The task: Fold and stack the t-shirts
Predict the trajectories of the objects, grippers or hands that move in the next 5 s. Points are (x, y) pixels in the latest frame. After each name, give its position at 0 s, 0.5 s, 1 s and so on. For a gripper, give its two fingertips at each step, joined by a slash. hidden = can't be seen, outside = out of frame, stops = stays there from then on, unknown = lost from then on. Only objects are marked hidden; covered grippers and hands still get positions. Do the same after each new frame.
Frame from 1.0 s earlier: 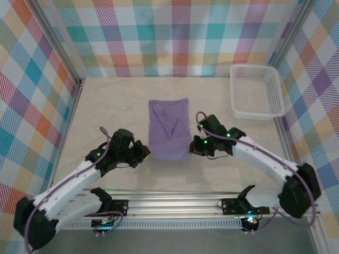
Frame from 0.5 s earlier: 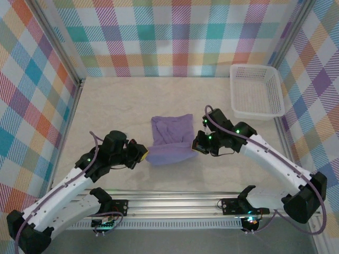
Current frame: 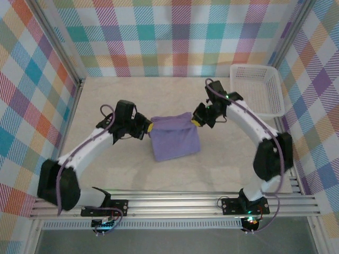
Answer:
purple t-shirt: (174, 137) (173, 133) (173, 132) (173, 132) (173, 132) (173, 132) (168, 124) (139, 110) (111, 95) (101, 96) (101, 96)
robot's left gripper: (151, 126)/(151, 126) (143, 116)/(148, 105) (130, 135)/(141, 121) (106, 125)/(124, 114) (148, 152)/(159, 142) (184, 158)/(188, 144) (173, 136)/(173, 136) (127, 113)/(127, 113) (108, 104)/(108, 104) (103, 106)/(103, 105) (88, 101)/(100, 86)
robot's right gripper: (194, 122)/(194, 123) (190, 105)/(197, 110) (204, 122)/(216, 127) (215, 111)/(235, 116) (211, 120)/(226, 125) (210, 119)/(225, 125) (209, 121)/(224, 127) (208, 122)/(222, 128) (206, 123)/(220, 128) (203, 121)/(218, 127) (214, 115)/(233, 120)

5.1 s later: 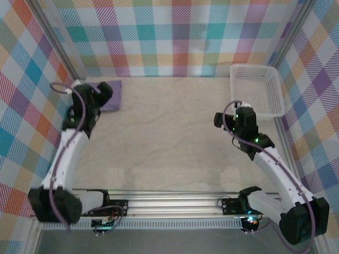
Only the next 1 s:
robot's left gripper: (89, 102)/(104, 88) (100, 134)/(118, 130) (104, 128)/(122, 125)
robot's right gripper: (219, 115)/(239, 119) (231, 128)/(250, 130) (228, 122)/(245, 123)

